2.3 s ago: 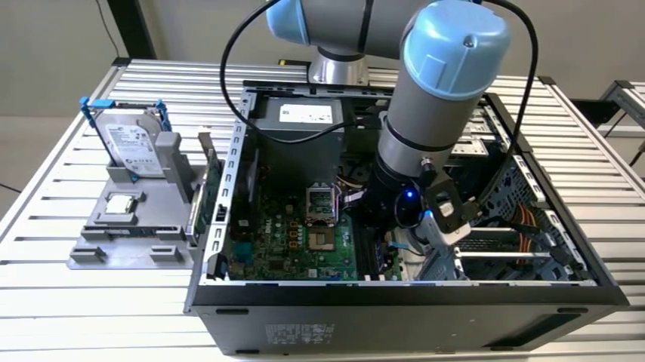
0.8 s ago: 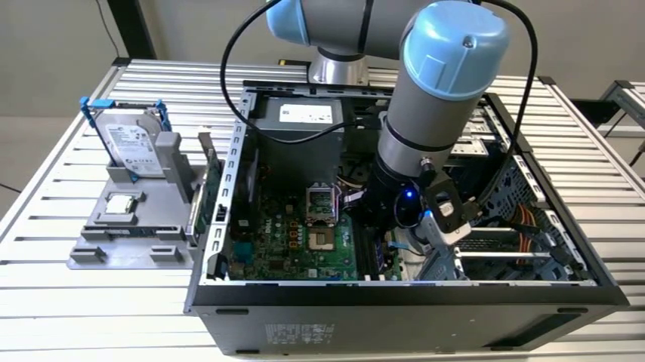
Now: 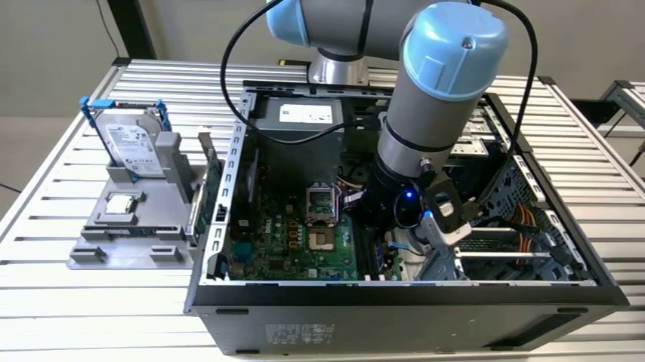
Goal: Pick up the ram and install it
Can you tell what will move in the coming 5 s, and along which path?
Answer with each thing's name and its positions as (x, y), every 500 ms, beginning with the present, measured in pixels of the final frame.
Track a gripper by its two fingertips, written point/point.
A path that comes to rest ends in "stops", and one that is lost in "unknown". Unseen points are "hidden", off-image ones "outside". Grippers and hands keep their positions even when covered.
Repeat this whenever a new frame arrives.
gripper: (376, 236)/(376, 236) (376, 236)/(376, 236) (405, 233)/(350, 231) (406, 231)/(351, 230) (408, 227)/(352, 226) (411, 221)/(353, 220) (381, 225)/(381, 225) stops

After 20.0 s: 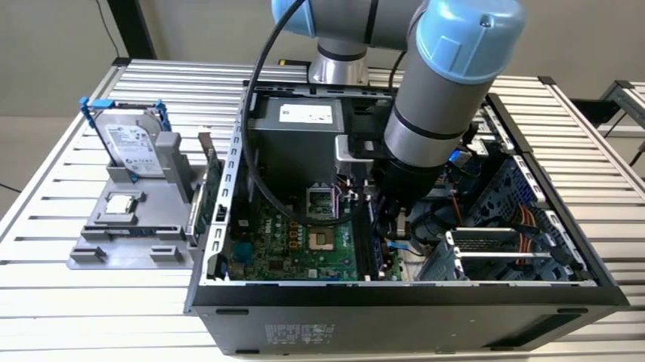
gripper: (377, 233)/(377, 233) (379, 228)/(379, 228) (382, 219)/(382, 219) (384, 214)/(384, 214) (384, 213)/(384, 213) (385, 211)/(385, 211) (386, 208)/(386, 208) (388, 205)/(388, 205) (388, 204)/(388, 204) (390, 200)/(390, 200) (391, 196)/(391, 196)

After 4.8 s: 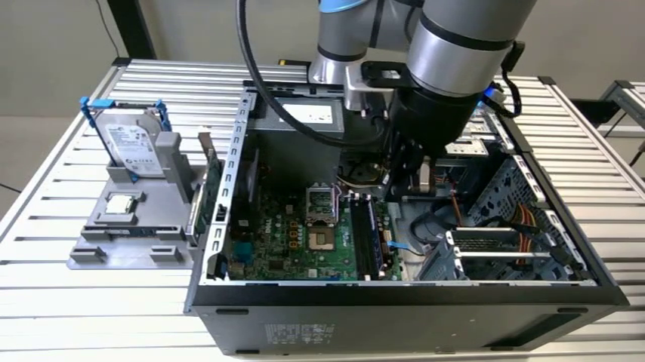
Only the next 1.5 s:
gripper: (391, 198)/(391, 198) (393, 193)/(393, 193) (395, 189)/(395, 189) (397, 185)/(397, 185)

